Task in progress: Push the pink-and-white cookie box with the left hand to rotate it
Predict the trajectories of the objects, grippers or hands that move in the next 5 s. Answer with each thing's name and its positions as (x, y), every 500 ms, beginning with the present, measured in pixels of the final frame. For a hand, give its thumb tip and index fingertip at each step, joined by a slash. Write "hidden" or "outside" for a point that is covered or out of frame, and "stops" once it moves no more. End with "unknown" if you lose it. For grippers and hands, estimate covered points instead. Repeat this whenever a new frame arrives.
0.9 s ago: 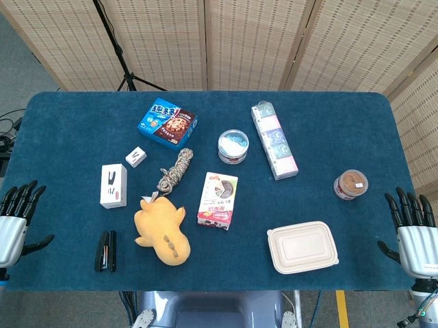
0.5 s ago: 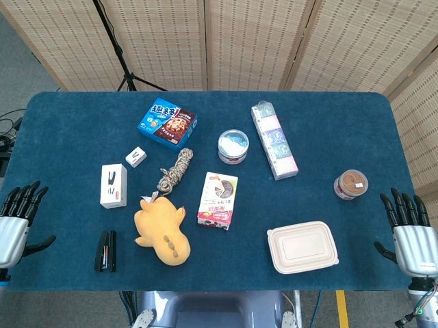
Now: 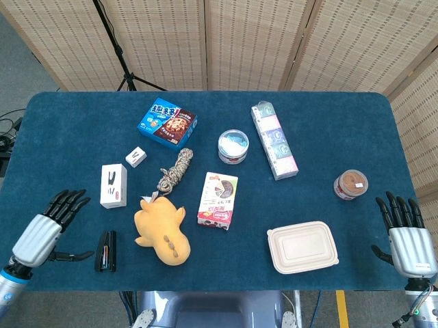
left robot hand: (94, 253)/(90, 198) (132, 292)/(151, 234) (158, 288)/(181, 235) (178, 286)/(202, 237) (188, 284)/(211, 237) (190, 268)/(210, 224) (183, 244)/(199, 201) (172, 239)/(189, 193) (179, 280)/(207, 228) (195, 277)/(218, 230) (189, 244)/(203, 203)
right robot hand: (372, 246)/(376, 197) (372, 246)/(376, 198) (375, 246)/(380, 197) (377, 246)/(384, 197) (380, 246)/(388, 196) (381, 245)/(391, 195) stops

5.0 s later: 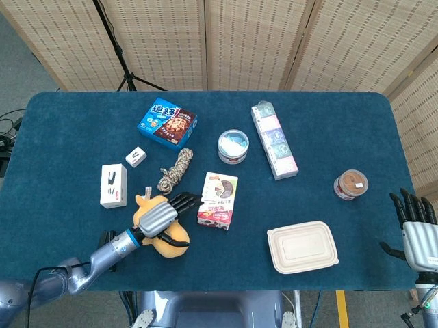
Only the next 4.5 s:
pink-and-white cookie box: (218, 201) (218, 201) (218, 201) (218, 201) (218, 201) (216, 189) stops
left robot hand: (189, 244)/(203, 203) (177, 224)/(188, 183) (171, 253)/(193, 204) (185, 286)/(213, 238) (196, 281)/(219, 237) (190, 252)/(205, 211) (180, 237)/(192, 195) (167, 235)/(182, 189) (149, 243)/(167, 191) (87, 234)/(92, 185)

